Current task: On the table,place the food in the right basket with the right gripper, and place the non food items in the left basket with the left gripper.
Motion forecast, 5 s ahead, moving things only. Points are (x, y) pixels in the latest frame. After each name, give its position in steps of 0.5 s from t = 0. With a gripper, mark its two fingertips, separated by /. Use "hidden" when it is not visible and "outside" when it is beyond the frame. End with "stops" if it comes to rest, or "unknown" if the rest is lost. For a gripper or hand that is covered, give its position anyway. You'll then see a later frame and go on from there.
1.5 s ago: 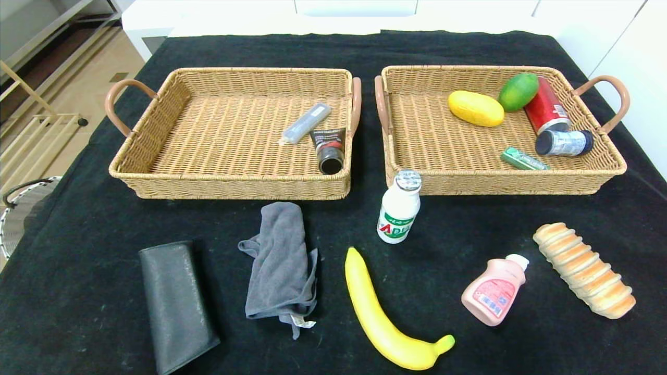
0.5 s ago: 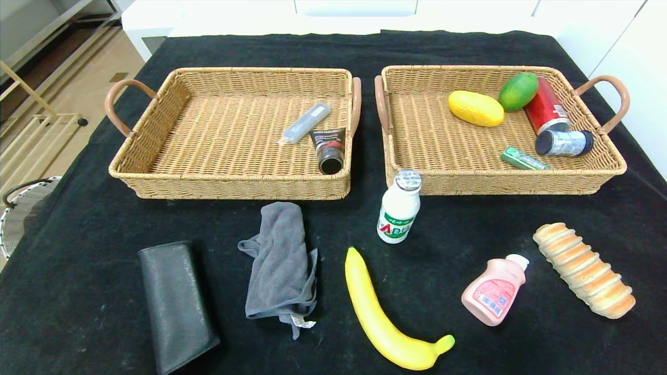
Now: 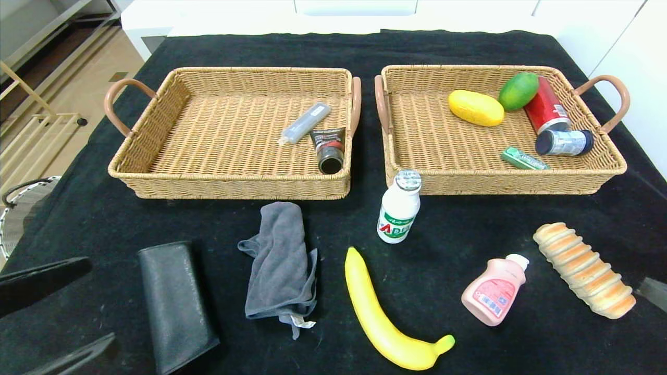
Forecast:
robot's left gripper: (80, 268)/(107, 344) (203, 235)/(237, 303) (217, 239)/(253, 303) (214, 237)/(251, 300) (209, 236)/(244, 302) (208, 241)/(243, 310) (208, 242)/(243, 313) (208, 244)/(243, 315) (209, 248)/(245, 319) (209, 245)/(244, 316) (206, 237)/(242, 309)
robot's right gripper: (661, 300)/outside (545, 254)/(581, 221) (524, 258)/(562, 225) (534, 260)/(581, 230) (566, 246)/(624, 218) (561, 245)/(620, 223) (553, 255)/(609, 233) (545, 260)/(600, 238) (547, 256)/(601, 239) (542, 257)/(596, 241) (539, 260)/(591, 245)

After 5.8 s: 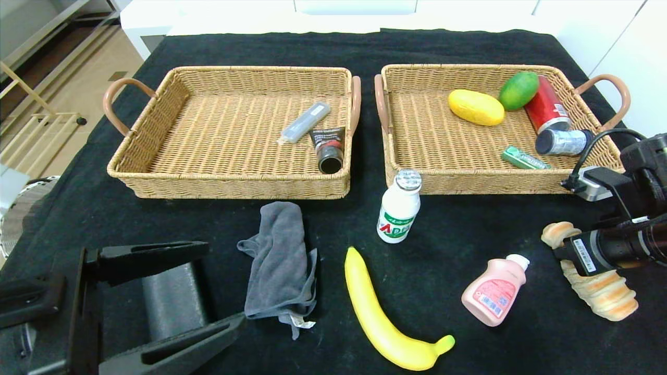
ridged bread roll: (590, 272) (594, 261) (598, 250) (587, 157) (564, 106) (538, 89) (525, 87) (511, 109) (497, 136) (495, 143) (496, 143)
robot's right gripper: (556, 258)/(571, 253) (557, 258)/(570, 254) (567, 231)/(578, 228) (562, 148)/(574, 145) (543, 86)/(555, 84) (523, 74)/(534, 73) (510, 76)/(540, 74) (503, 81)/(548, 78) (489, 108)/(543, 100) (484, 163)/(539, 147) (471, 258)/(521, 220)

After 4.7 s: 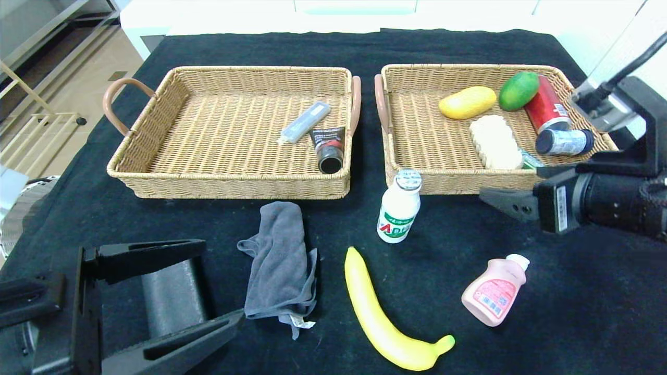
white milk drink bottle: (399, 208) (399, 208) (399, 208) (399, 208) (399, 208) (401, 206) (402, 205) (405, 203) (407, 201) (427, 171) (457, 122)
robot's left gripper: (207, 248)/(244, 319) (207, 246)/(245, 316) (208, 247)/(246, 316) (205, 245)/(243, 316) (205, 245)/(243, 316) (238, 260)/(279, 319) (226, 255)/(266, 319) (207, 247)/(245, 318) (205, 246)/(243, 318) stops
robot's right gripper: (481, 200)/(534, 178) (454, 279)/(502, 232) (387, 274)/(441, 228) (360, 231)/(419, 200) (364, 211)/(422, 189) (364, 208)/(416, 191) (379, 204)/(408, 194) (380, 205)/(408, 196) (380, 207)/(409, 196) (397, 172)/(429, 162) (436, 109)/(469, 105)

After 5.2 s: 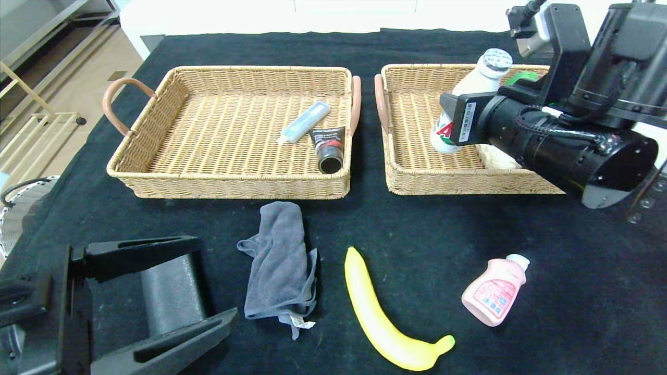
white milk drink bottle: (469, 102) (469, 100) (451, 104) (432, 108) (416, 111) stops
robot's left gripper: (200, 245)/(237, 318) (200, 245)/(237, 319) (199, 245)/(237, 318) (199, 245)/(237, 318) (199, 246)/(237, 320) (201, 247)/(239, 320) (188, 234)/(229, 302) (175, 222)/(218, 285) (168, 215)/(211, 277) stops
robot's right gripper: (440, 99)/(472, 96) (445, 97)/(474, 95) (437, 101)/(476, 99) (436, 112)/(485, 107) (453, 164)/(511, 154) (426, 257)/(486, 229) (378, 311)/(439, 265) (346, 343)/(403, 283) (341, 349)/(393, 293) (341, 349)/(391, 296) (359, 328)/(380, 307)

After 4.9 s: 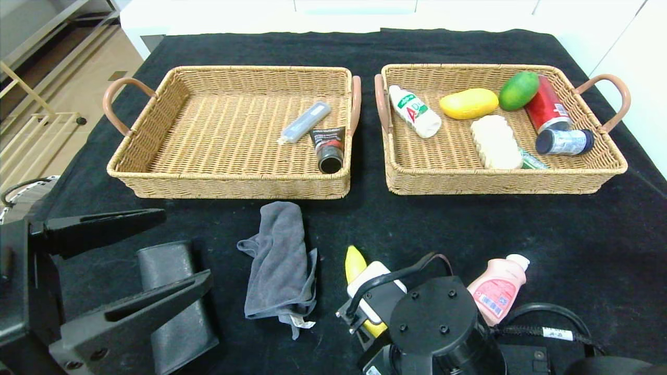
yellow banana: (386, 323) (383, 320) (386, 306) (427, 227) (463, 145) (463, 107) (461, 110) (462, 125) (465, 142) stops
robot's right gripper: (357, 330)/(381, 306) (361, 326)/(378, 308) (361, 316)/(379, 299) (397, 230)/(418, 218) (436, 139)/(458, 133) (436, 108)/(457, 103) (435, 102)/(455, 98) (435, 108)/(454, 104) (425, 110)/(462, 102) (428, 121)/(479, 109) (460, 167)/(523, 161)

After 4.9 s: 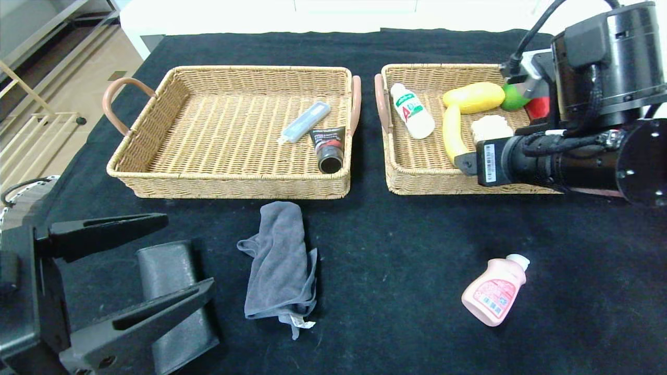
pink detergent bottle: (495, 291) (495, 291) (495, 291) (495, 291) (495, 291) (495, 291) (495, 291) (494, 290) (494, 289) (484, 287) (409, 264)
robot's right gripper: (455, 163)/(517, 155) (490, 211)/(562, 221) (483, 252)/(553, 276) (478, 264)/(547, 288) (468, 272)/(535, 299) (461, 281)/(527, 308) (468, 287)/(512, 306) (474, 292)/(505, 305) (474, 293)/(507, 305) (458, 288)/(493, 292) (381, 265)/(416, 266)

